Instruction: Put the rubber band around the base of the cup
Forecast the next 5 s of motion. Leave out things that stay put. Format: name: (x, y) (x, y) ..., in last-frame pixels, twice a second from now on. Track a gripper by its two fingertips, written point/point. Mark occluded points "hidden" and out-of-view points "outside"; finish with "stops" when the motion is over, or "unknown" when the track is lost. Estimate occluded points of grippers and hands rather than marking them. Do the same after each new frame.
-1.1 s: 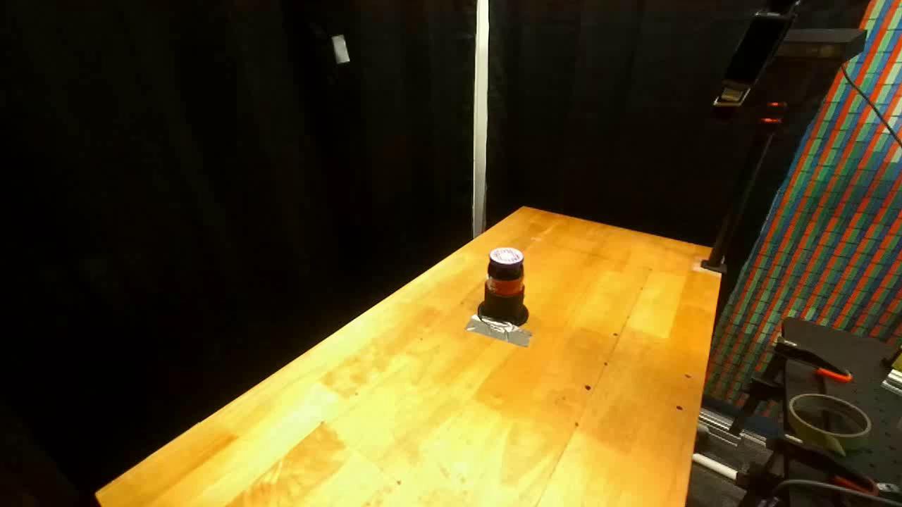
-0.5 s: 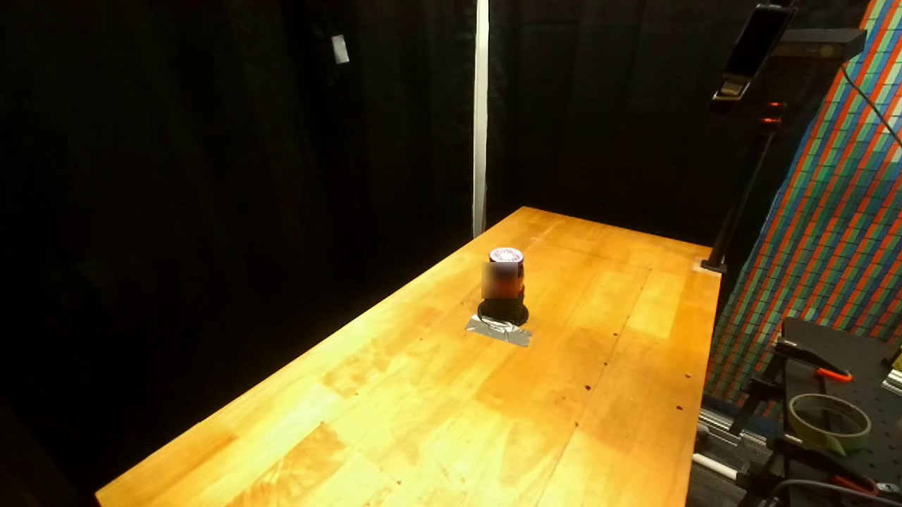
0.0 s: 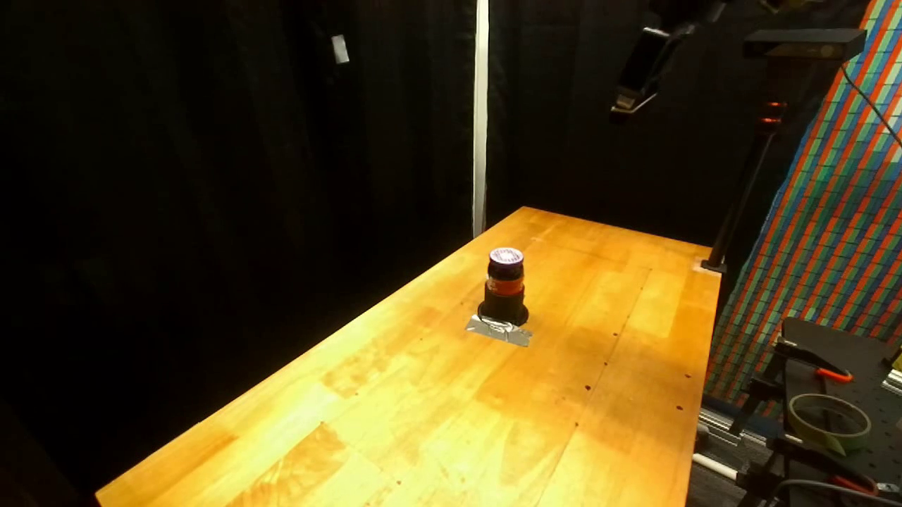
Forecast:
rubber band: (633, 106) (540, 164) (498, 219) (491, 235) (490, 245) (496, 253) (507, 260) (511, 266) stops
gripper: (638, 107)/(618, 122) (548, 166)/(523, 180) (509, 226)/(482, 242) (504, 235)/(478, 251) (503, 245)/(477, 261) (511, 256)/(486, 272) (520, 261)/(497, 277) (535, 261)/(514, 279) (542, 277)/(530, 289) (531, 288)/(528, 292) (536, 273)/(532, 278)

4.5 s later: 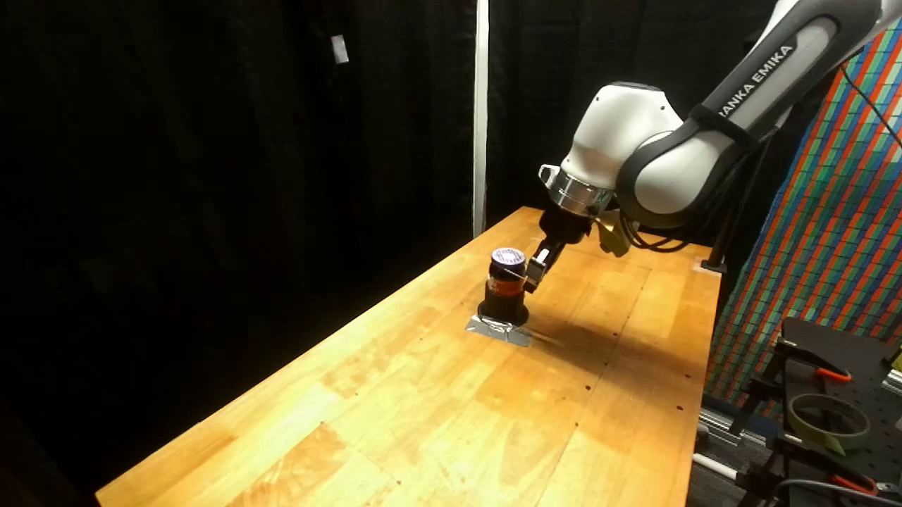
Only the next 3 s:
gripper: (530, 288)/(527, 291) (537, 272)/(534, 277) (541, 275)/(538, 280) (540, 273)/(537, 279) (546, 241)/(543, 245) (575, 202)/(572, 205) (608, 255)/(605, 260)

